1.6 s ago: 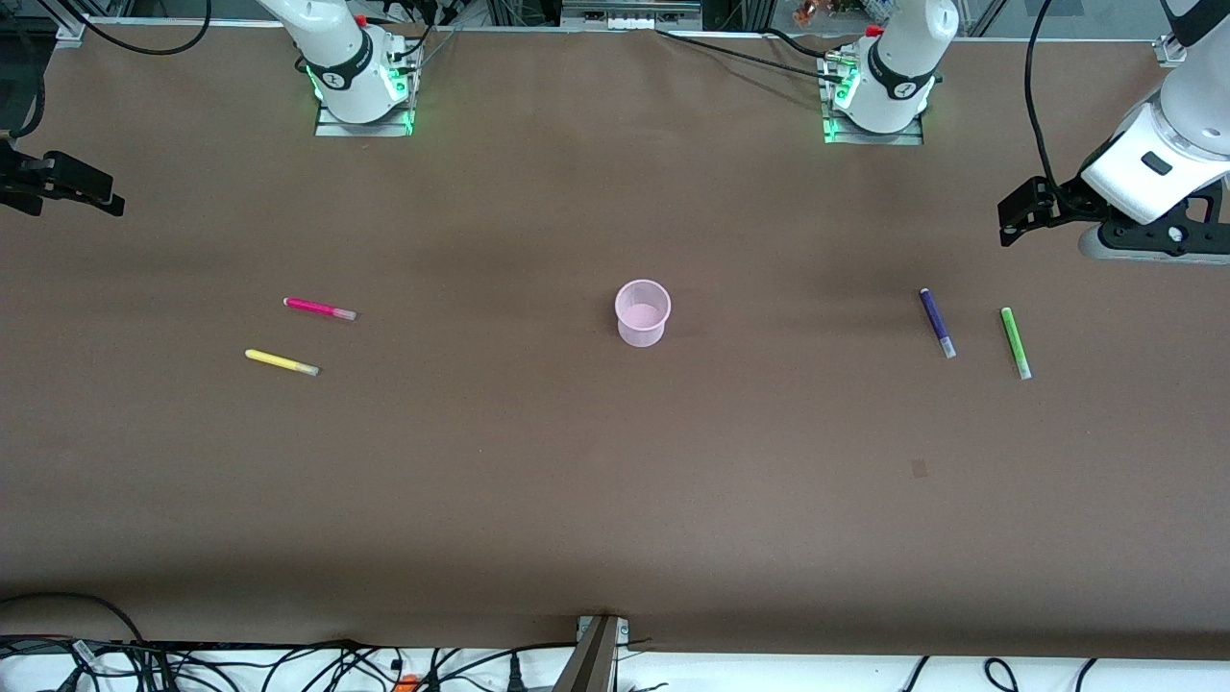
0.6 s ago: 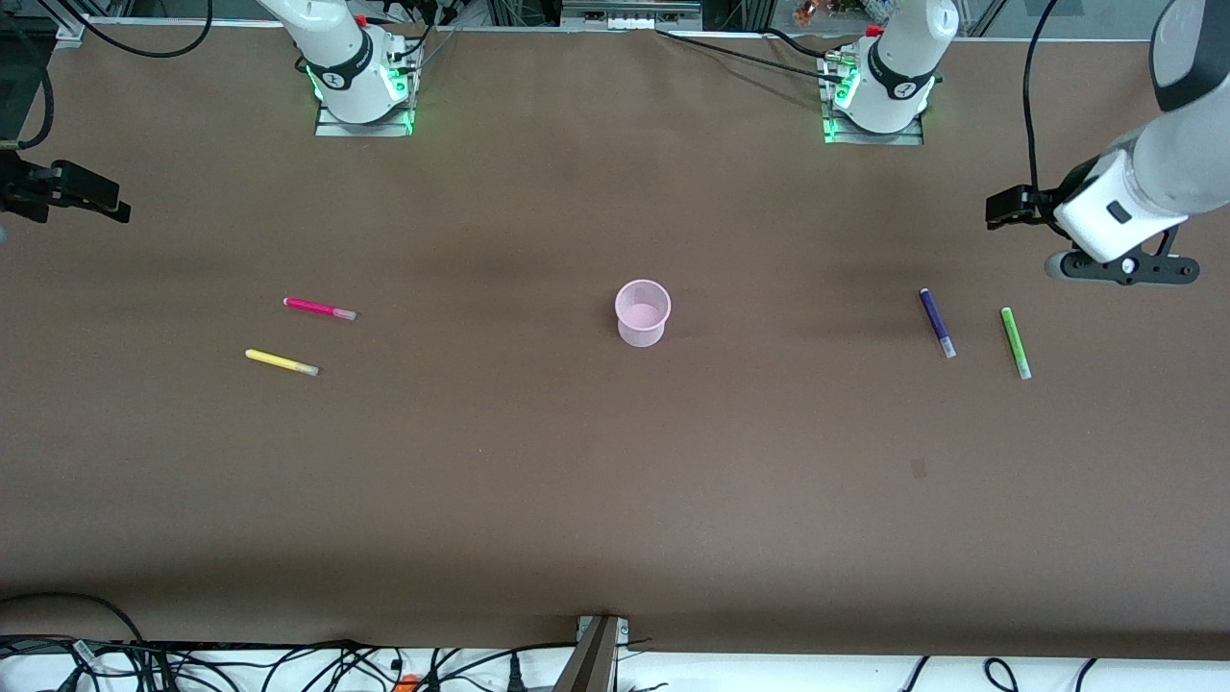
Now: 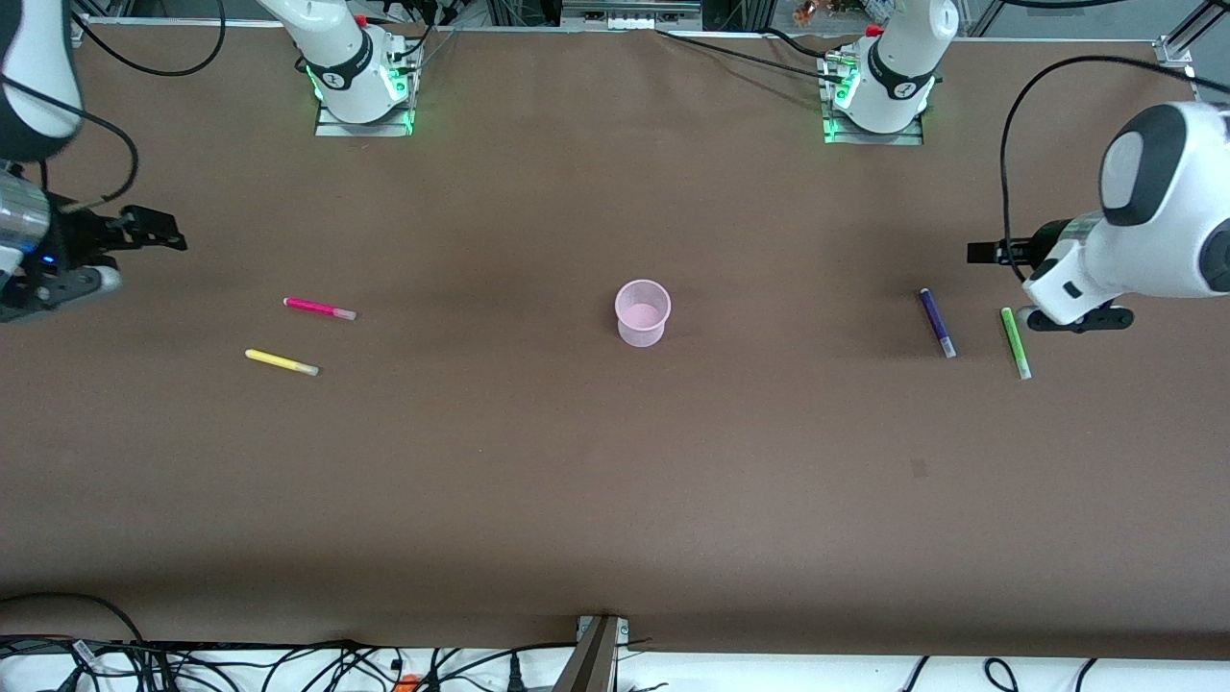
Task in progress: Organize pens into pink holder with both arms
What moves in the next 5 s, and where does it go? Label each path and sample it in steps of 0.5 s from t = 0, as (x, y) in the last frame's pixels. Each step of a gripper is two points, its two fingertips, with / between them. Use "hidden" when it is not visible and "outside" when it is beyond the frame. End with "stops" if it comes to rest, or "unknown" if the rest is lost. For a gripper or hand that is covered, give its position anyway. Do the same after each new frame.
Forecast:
pink pen: (319, 308) (319, 308) (319, 308) (319, 308) (319, 308) (319, 308) (319, 311) (325, 325) (369, 335) (442, 316) (515, 298)
robot's left gripper: (970, 253)/(1030, 251) (926, 288)/(977, 284) (908, 298)/(946, 293) (910, 295)/(936, 292) (919, 295)/(927, 294) (921, 296)/(929, 294) (930, 291)/(939, 290) (928, 291)/(937, 289) (933, 284)/(942, 283) (931, 279)/(939, 276) (931, 268)/(938, 265)
robot's right gripper: (122, 267)/(184, 245) (200, 279)/(243, 245) (232, 296)/(262, 253) (255, 313)/(282, 275) (267, 315)/(288, 286) (273, 319)/(292, 294) (283, 321)/(299, 298) (295, 317)/(300, 310) (331, 335)/(336, 327) (364, 310)/(370, 301) (472, 281)/(478, 272)

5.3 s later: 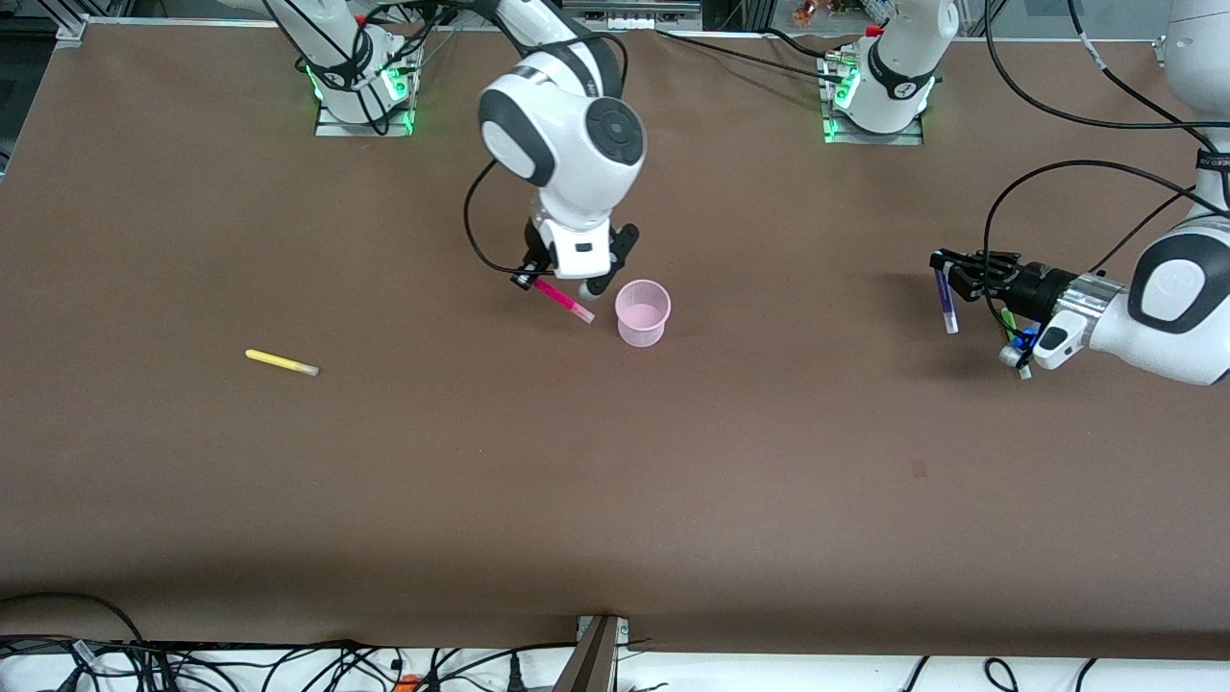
pink pen: (563, 300) (587, 290) (604, 293) (615, 291) (618, 290) (627, 300) (635, 308) stops
purple pen: (946, 298) (929, 277) (912, 270) (897, 266) (889, 264) (888, 263) (885, 263) (857, 268) (786, 274) (697, 300) (672, 297)
robot's left gripper: (932, 257)/(938, 254) (923, 233)/(927, 230) (910, 227)/(913, 222) (901, 224)/(904, 218) (890, 223)/(893, 216) (889, 222)/(892, 216) (888, 222)/(891, 216) (855, 229)/(859, 222) (783, 242)/(788, 234) (685, 279)/(690, 270) (657, 312)/(661, 302)
robot's right gripper: (523, 283)/(529, 276) (552, 274)/(557, 267) (571, 275)/(577, 269) (587, 277)/(591, 271) (589, 277)/(593, 271) (590, 280)/(594, 274) (589, 287)/(605, 266) (547, 311)/(583, 282) (332, 315)/(403, 287) (135, 324)/(211, 307) (122, 312)/(185, 310)

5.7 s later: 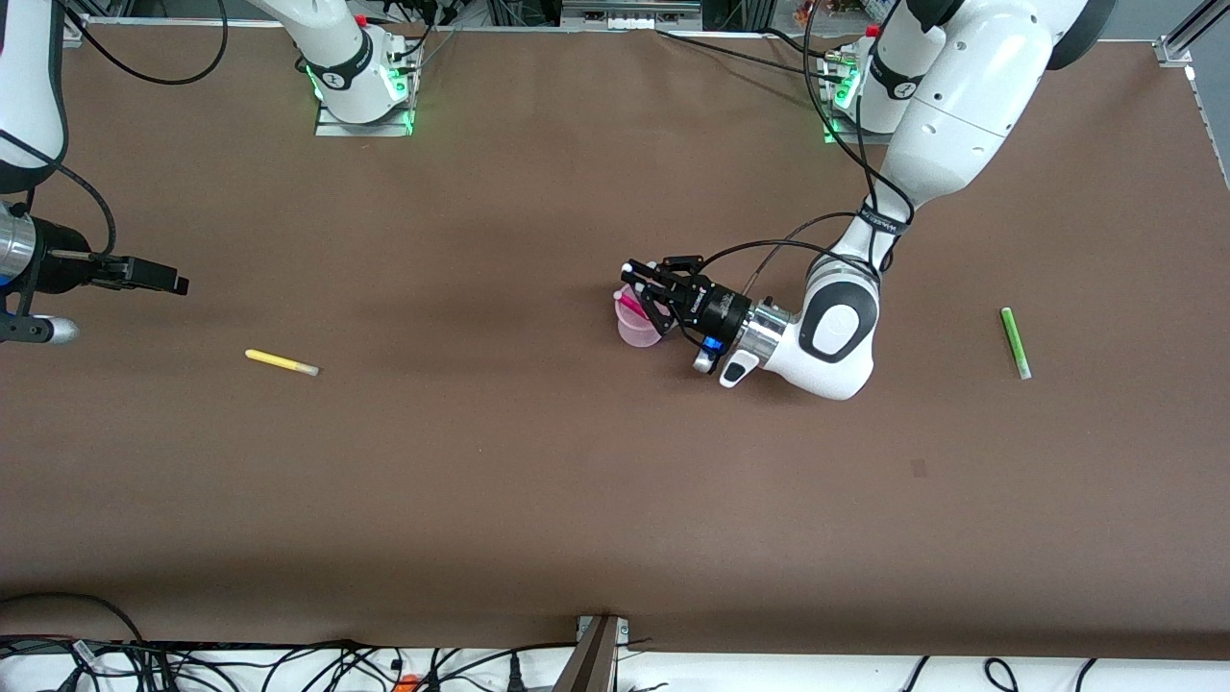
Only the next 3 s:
robot's left gripper: (623, 274)/(628, 265) (620, 268)/(627, 256) (623, 284)/(648, 242) (683, 283)/(717, 252) (760, 315)/(810, 298) (841, 320)/(903, 319) (942, 281)/(1016, 286)
robot's right gripper: (122, 282)/(182, 288) (112, 285)/(173, 290) (101, 287)/(163, 293) (102, 286)/(164, 296) (90, 282)/(154, 294) (73, 277)/(141, 289) (64, 280)/(134, 292)

